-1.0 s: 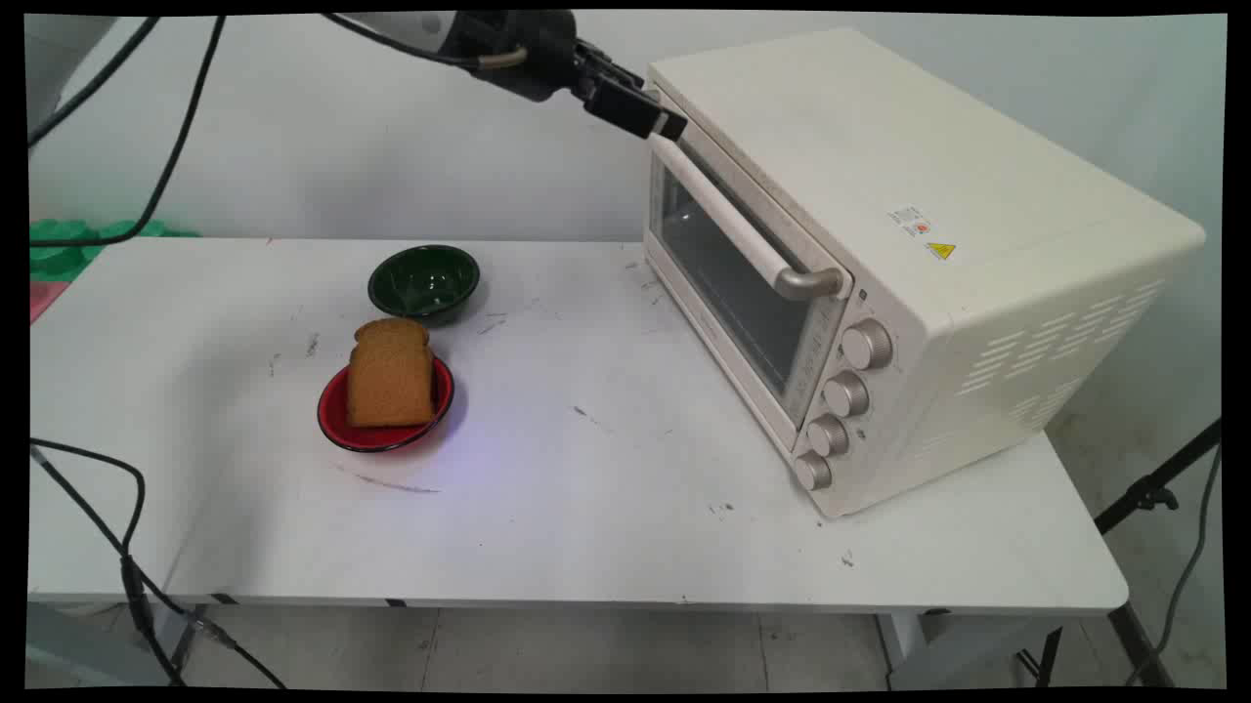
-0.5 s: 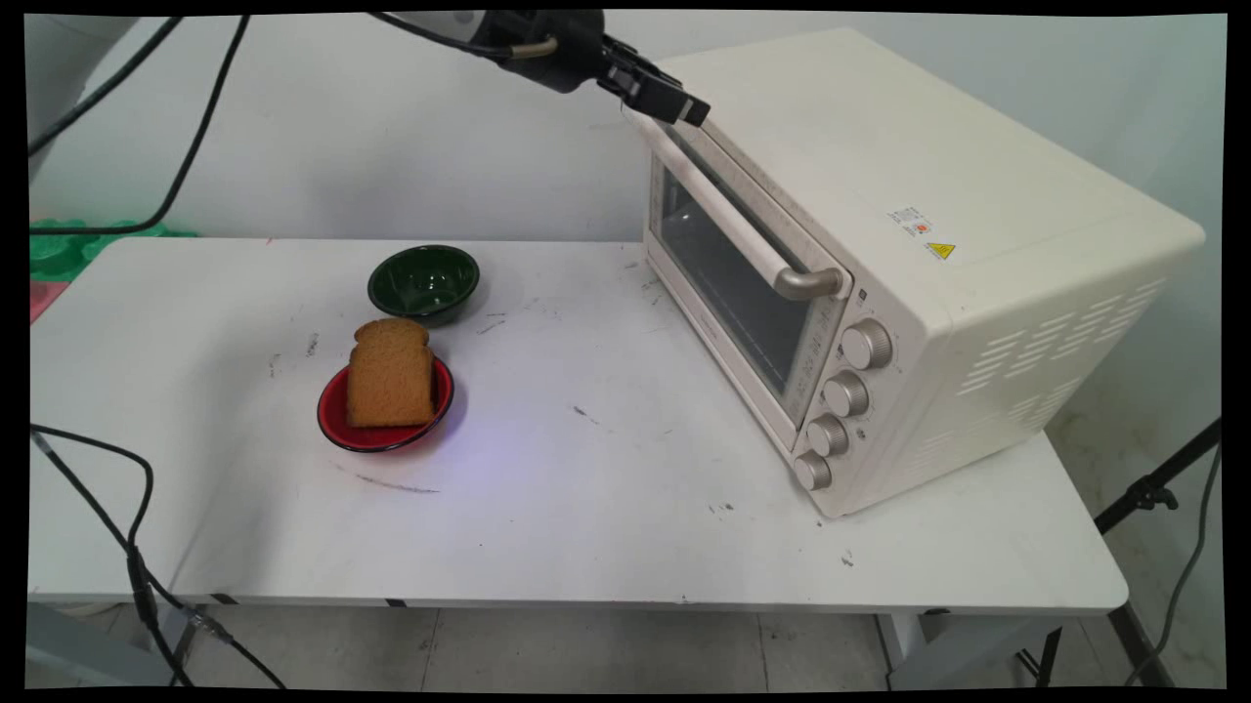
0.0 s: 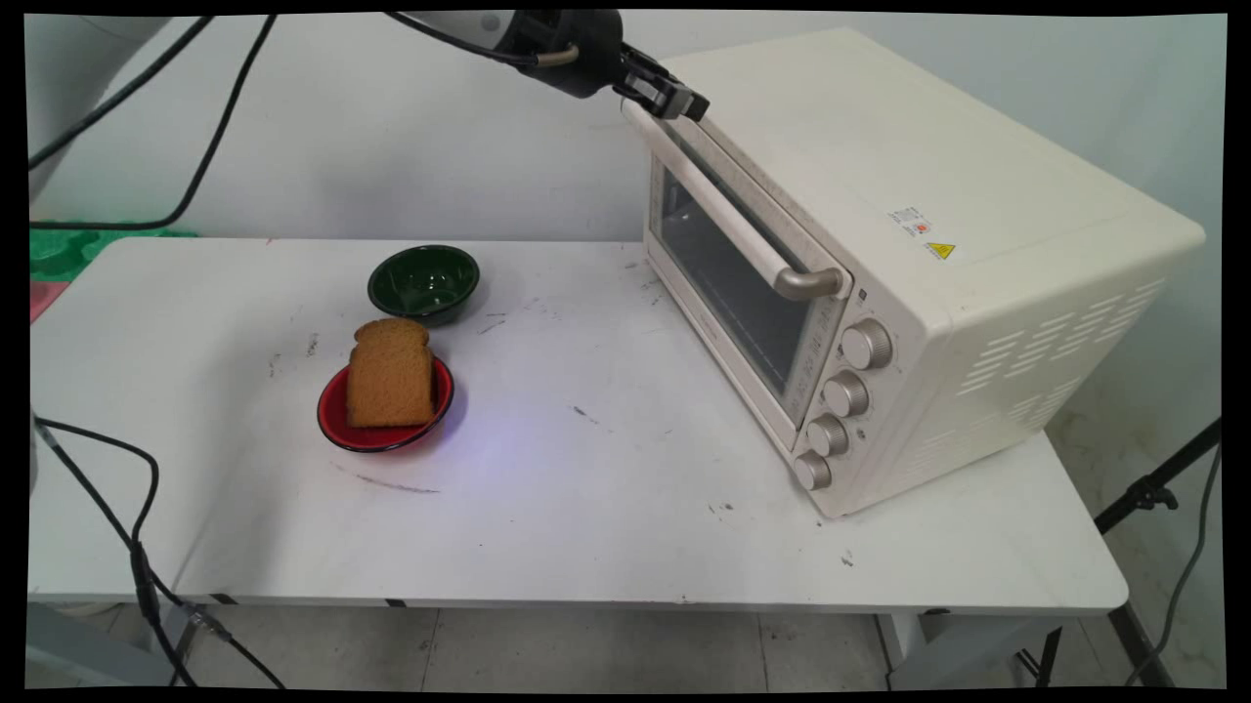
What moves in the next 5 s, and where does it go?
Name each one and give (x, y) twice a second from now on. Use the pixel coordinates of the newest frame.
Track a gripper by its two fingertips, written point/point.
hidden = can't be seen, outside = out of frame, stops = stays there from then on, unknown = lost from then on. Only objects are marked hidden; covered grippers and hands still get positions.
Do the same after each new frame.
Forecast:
toaster oven glass door: (735, 264) (735, 264) (735, 264) (732, 265) (729, 266) (725, 267) (712, 274) (697, 282) (682, 289) (670, 297) (658, 305)
robot gripper: (706, 103)/(694, 117) (709, 120)/(694, 132) (710, 133)/(682, 145) (706, 143)/(676, 156) (702, 153)/(671, 166) (698, 163)/(667, 177) (674, 179)/(642, 193) (648, 195)/(616, 209) (622, 211)/(590, 225) (606, 231)/(577, 245) (592, 253)/(564, 265)

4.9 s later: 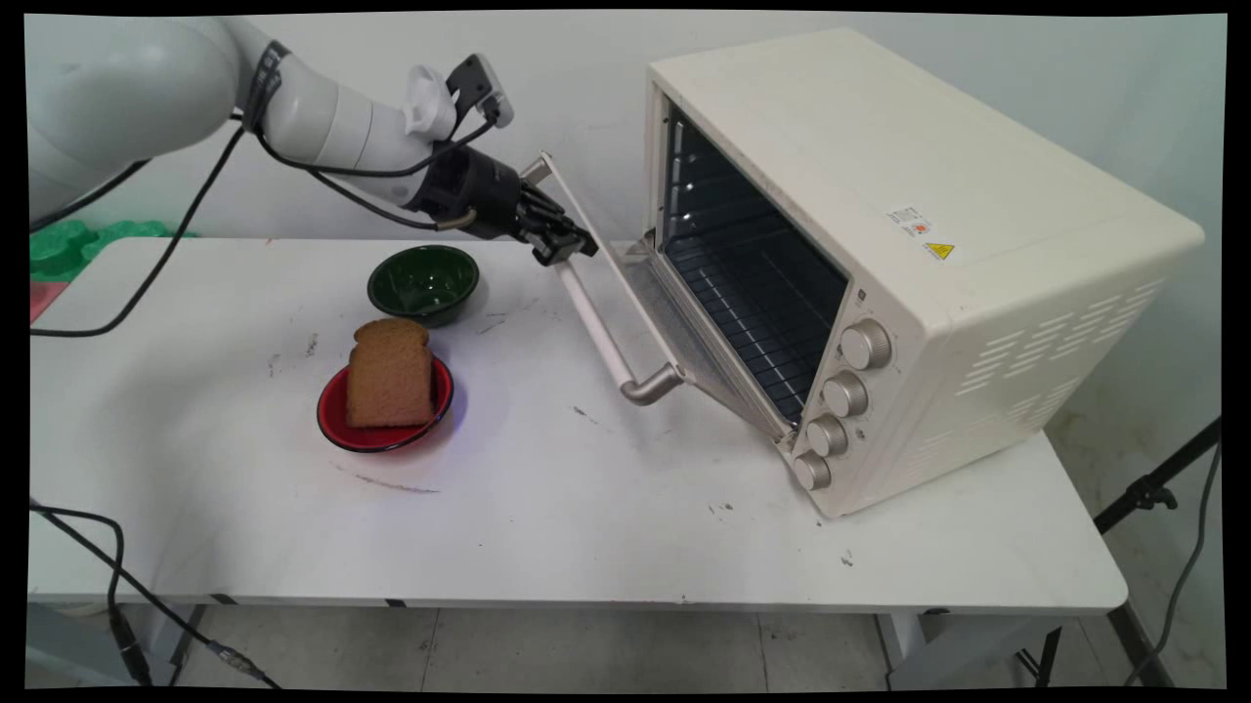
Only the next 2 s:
toaster oven glass door: (661, 303) (649, 312) (640, 322) (633, 330) (628, 338)
robot gripper: (594, 246)/(567, 260) (586, 272)/(557, 281) (587, 280)/(554, 300) (585, 292)/(549, 315) (577, 305)/(540, 330)

